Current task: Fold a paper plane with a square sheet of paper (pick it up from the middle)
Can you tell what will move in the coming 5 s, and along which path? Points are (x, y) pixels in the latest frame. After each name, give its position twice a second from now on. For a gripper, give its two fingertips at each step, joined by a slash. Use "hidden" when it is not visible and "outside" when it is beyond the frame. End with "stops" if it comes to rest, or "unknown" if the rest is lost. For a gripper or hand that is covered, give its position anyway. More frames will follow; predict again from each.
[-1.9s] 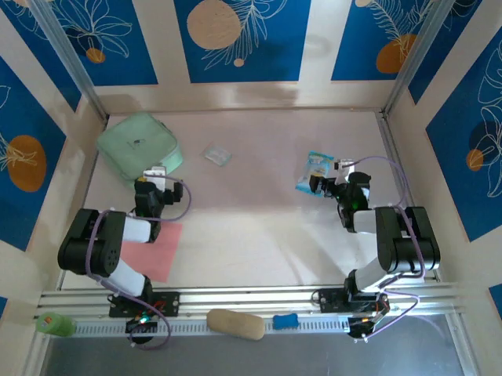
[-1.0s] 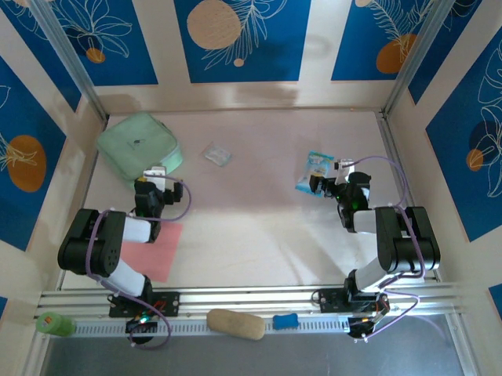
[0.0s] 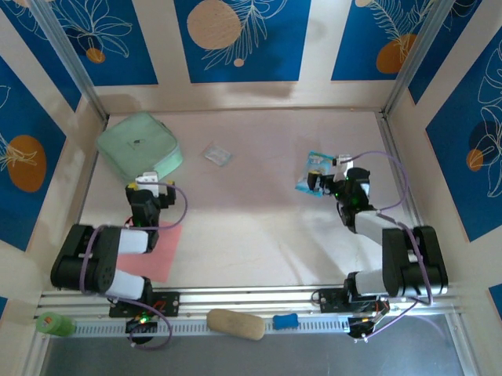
pink square paper sheet: (147, 249) (147, 249) (147, 249) (147, 249) (147, 249) (155, 248) (171, 245) (190, 239) (194, 237) (211, 232) (231, 232)
robot's left gripper: (137, 184)/(166, 182) (133, 176)/(160, 165) (152, 216)/(175, 201) (156, 225)/(178, 210) (158, 236)/(180, 220) (165, 240)/(183, 221) (188, 236)/(205, 217) (198, 224)/(220, 212) (187, 236)/(212, 231) (205, 230)/(227, 219) (229, 228)/(251, 219)
robot's right gripper: (314, 173)/(340, 171) (317, 166)/(338, 174) (295, 195)/(313, 208) (295, 208)/(312, 223) (287, 214)/(304, 228) (289, 218)/(305, 232) (288, 217)/(305, 232) (286, 219)/(304, 234) (276, 216)/(293, 228) (279, 215)/(299, 229) (288, 212)/(307, 228)

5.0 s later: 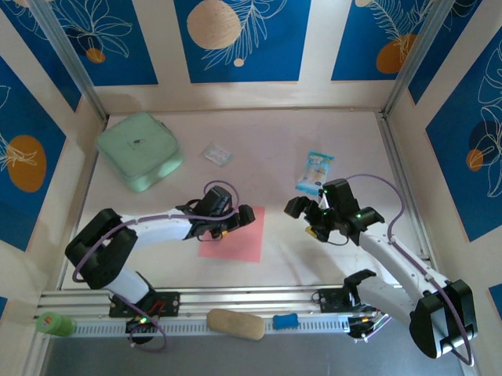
robot's left gripper: (229, 229)/(251, 219) (215, 228)/(241, 226) (218, 229)/(243, 222) (206, 220)/(232, 218) (210, 224)/(237, 225) (211, 227)/(238, 229) stops
robot's right gripper: (288, 212)/(307, 228) (286, 211)/(303, 227) (288, 216)/(307, 232) (295, 209)/(311, 224) (287, 220)/(305, 235) stops

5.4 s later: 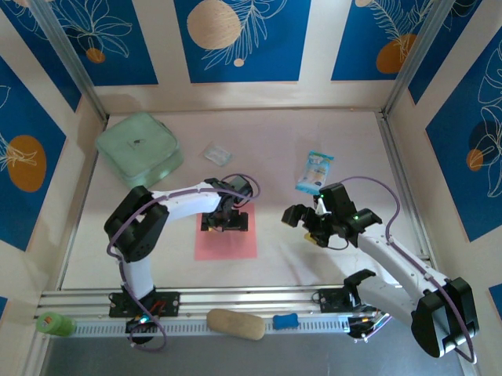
pink square paper sheet: (226, 231) (228, 228) (230, 225) (252, 220) (255, 223) (254, 227) (251, 229) (248, 231) stops
robot's left gripper: (213, 229)/(239, 230) (214, 229)/(238, 230) (221, 224)/(234, 224) (246, 217)/(257, 216) (246, 222)/(255, 217) (242, 228)/(252, 222) (229, 228)/(246, 223) (227, 230)/(241, 227) stops
robot's right gripper: (285, 221)/(306, 235) (286, 220)/(307, 235) (293, 216)/(314, 230) (295, 214)/(311, 227) (289, 217)/(303, 228) (286, 218)/(299, 229) (283, 220)/(297, 231) stops

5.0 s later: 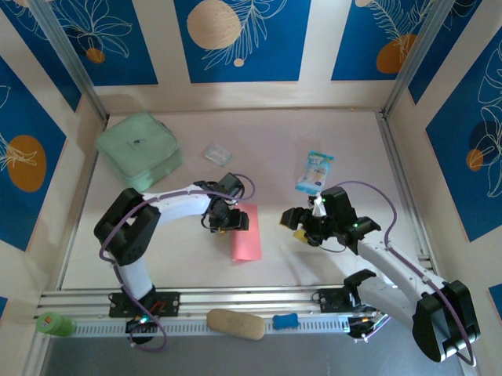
robot's right gripper: (281, 222)/(295, 233) (281, 223)/(295, 233) (281, 223)/(294, 234) (279, 226)/(286, 232) (275, 229)/(280, 232) (276, 226)/(282, 230) (277, 227)/(282, 231) (276, 227)/(281, 231) (265, 230)/(265, 230) (253, 228)/(253, 228) (253, 232)/(253, 232)

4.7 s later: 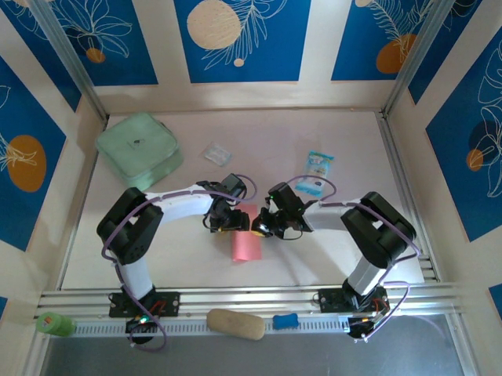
robot's left gripper: (224, 232)/(242, 231) (225, 230)/(243, 229) (218, 216)/(234, 212) (240, 215)/(240, 215) (246, 221)/(246, 221) (240, 232)/(240, 232) (241, 223)/(241, 223) (237, 223)/(237, 223) (237, 215)/(237, 215) (236, 216)/(236, 216) (232, 212)/(232, 212)

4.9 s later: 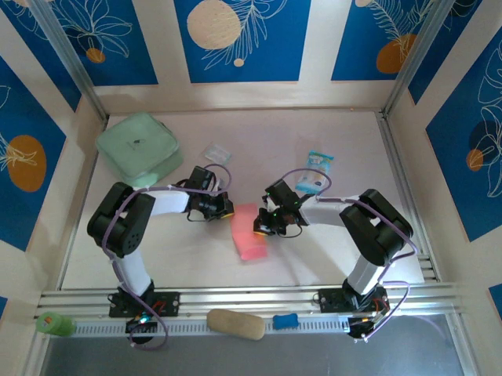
robot's left gripper: (233, 212)/(233, 212) (233, 207)/(233, 207) (231, 204)/(231, 204) (226, 199)/(226, 199) (232, 207)/(232, 207) (240, 231)/(240, 231) (236, 237)/(236, 237) (240, 236)/(240, 236) (236, 246)/(236, 246) (240, 243)/(240, 243) (237, 252)/(237, 252)

